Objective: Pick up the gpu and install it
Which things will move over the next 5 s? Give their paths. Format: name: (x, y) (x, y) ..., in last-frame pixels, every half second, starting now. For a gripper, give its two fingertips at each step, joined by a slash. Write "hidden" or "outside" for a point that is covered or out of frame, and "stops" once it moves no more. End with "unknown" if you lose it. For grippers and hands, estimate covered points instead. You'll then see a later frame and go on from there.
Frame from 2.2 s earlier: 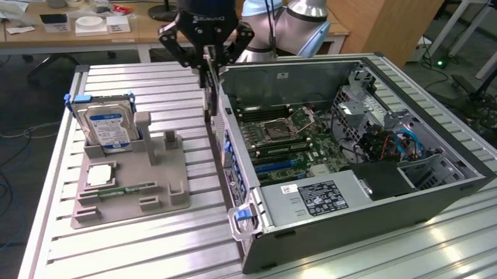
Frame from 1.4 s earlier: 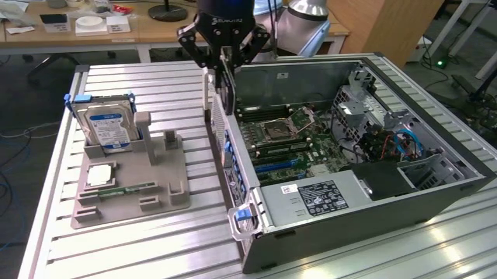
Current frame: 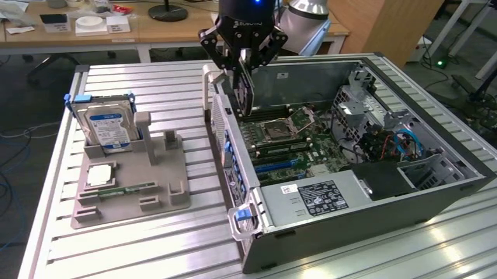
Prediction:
graphics card: (244, 85) (244, 85) (244, 85) (245, 85) (250, 84) (257, 83) (263, 82) (267, 82) (271, 82) (275, 81) (281, 81)
gripper: (244, 86)/(234, 87) (244, 86)/(234, 87) (244, 86)/(234, 87) (244, 86)/(234, 87) (248, 85)/(239, 86) (256, 85)/(246, 86) (262, 84)/(252, 85) (265, 84)/(256, 85) (266, 84)/(256, 85) (272, 83)/(262, 84) (277, 83)/(268, 84)

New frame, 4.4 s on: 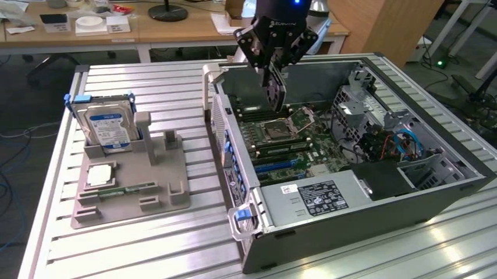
graphics card: (274, 81) (280, 81) (286, 81) (292, 80) (297, 79) (304, 79) (309, 78) (314, 78) (318, 77) (322, 77) (323, 76)
gripper: (270, 83)/(261, 84) (276, 83)/(267, 84) (282, 82)/(273, 83) (288, 82)/(279, 83) (294, 81)/(285, 82) (300, 81)/(291, 82) (305, 80)/(297, 81) (310, 80)/(302, 81) (316, 80)/(308, 80) (322, 79)/(313, 80) (325, 79)/(317, 80)

